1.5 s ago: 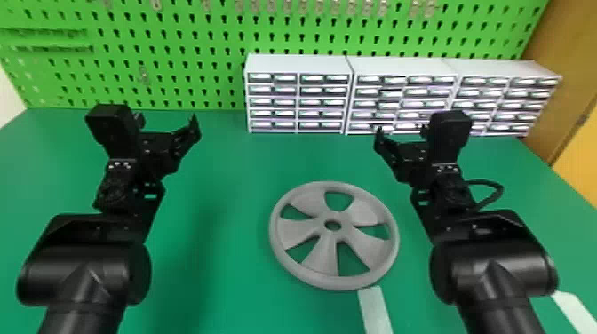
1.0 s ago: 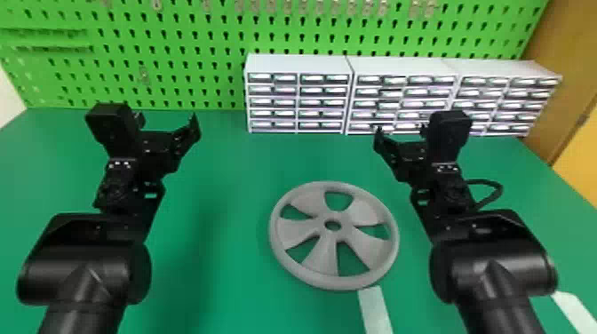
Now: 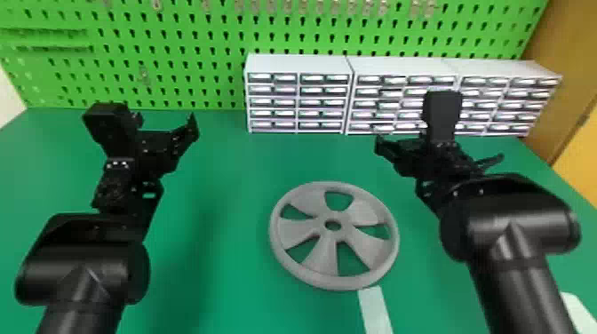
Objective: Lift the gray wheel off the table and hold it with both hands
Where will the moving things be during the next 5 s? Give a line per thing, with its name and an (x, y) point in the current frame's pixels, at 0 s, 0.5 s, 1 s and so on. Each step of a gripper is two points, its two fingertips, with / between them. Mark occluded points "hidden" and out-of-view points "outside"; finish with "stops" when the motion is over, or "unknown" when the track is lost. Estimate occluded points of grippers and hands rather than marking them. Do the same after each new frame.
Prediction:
gray wheel: (334, 234) (334, 234) (334, 234) (334, 234) (334, 234) (334, 234) (334, 234) (335, 234) (337, 232) (335, 221) (328, 199)
robot's right gripper: (381, 135)/(418, 133) (386, 159)/(422, 158) (382, 183)/(416, 182) (379, 205)/(412, 204) (377, 215)/(409, 214) (377, 221)/(408, 220) (381, 224)/(403, 223) (389, 225)/(396, 224) (390, 224)/(395, 224) (388, 211)/(393, 210) (380, 189)/(385, 188)

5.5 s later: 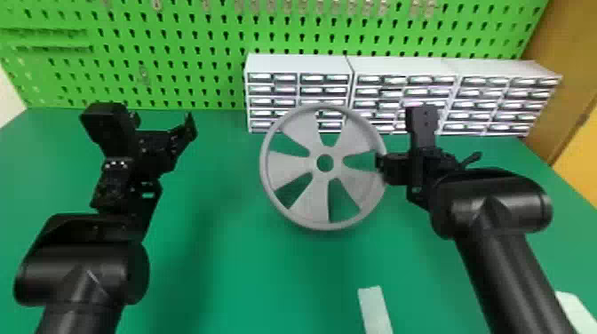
gray wheel: (324, 166) (326, 137) (330, 115) (326, 102) (310, 96) (302, 94) (301, 92) (290, 86) (279, 83) stops
robot's left gripper: (143, 112)/(191, 112) (142, 111)/(190, 111) (147, 113)/(196, 112) (145, 113)/(194, 111) (145, 113)/(195, 111) (162, 123)/(213, 119) (176, 137)/(228, 129) (178, 142)/(227, 134) (184, 131)/(232, 124) stops
robot's right gripper: (378, 153)/(383, 153) (383, 125)/(388, 125) (391, 109)/(397, 109) (393, 95)/(399, 94) (381, 87)/(387, 87) (372, 86)/(378, 86) (372, 84)/(378, 84) (364, 77)/(371, 77) (355, 73)/(362, 73) stops

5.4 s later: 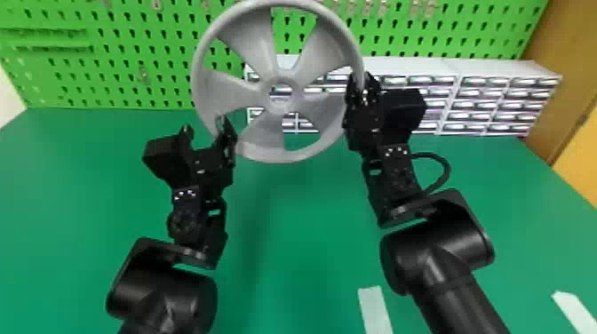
robot's left gripper: (194, 122)/(226, 116) (208, 122)/(223, 118) (213, 118)/(223, 115) (214, 115)/(223, 113) (215, 113)/(224, 111) (217, 112)/(225, 111) (219, 109)/(227, 108) (217, 106)/(225, 105) (212, 106)/(221, 105) stops
robot's right gripper: (354, 70)/(361, 69) (355, 69)/(361, 68) (354, 68)/(360, 67) (354, 68)/(361, 67) (353, 72)/(360, 71) (357, 82)/(364, 82) (354, 93)/(360, 93) stops

